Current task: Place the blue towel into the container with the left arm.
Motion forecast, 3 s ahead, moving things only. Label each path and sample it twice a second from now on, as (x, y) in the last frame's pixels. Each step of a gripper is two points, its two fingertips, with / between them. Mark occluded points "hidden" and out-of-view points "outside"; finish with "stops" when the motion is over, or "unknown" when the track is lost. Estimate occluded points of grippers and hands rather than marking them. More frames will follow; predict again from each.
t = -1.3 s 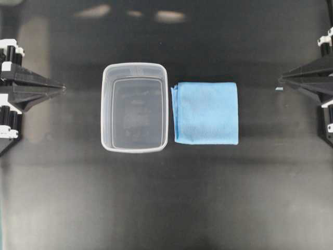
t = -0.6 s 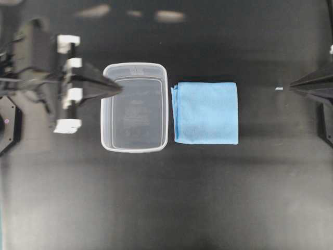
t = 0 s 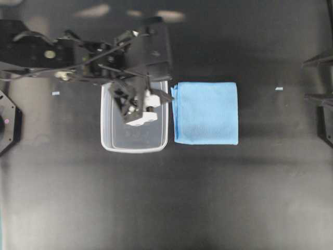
blue towel: (206, 113) (206, 113) (206, 113) (206, 113) (209, 113) (182, 108) (143, 106)
left gripper: (173, 97)/(173, 99) (182, 95)/(182, 108) (192, 94)/(190, 116) (201, 93)/(199, 124) (202, 105)/(202, 112) (174, 101)/(173, 106) (132, 97)/(131, 102)
right gripper: (303, 65)/(304, 97) (308, 61)/(309, 95) (313, 58)/(314, 92) (318, 55)/(318, 90) (319, 55)/(320, 90) (321, 55)/(323, 88) (322, 55)/(324, 87)

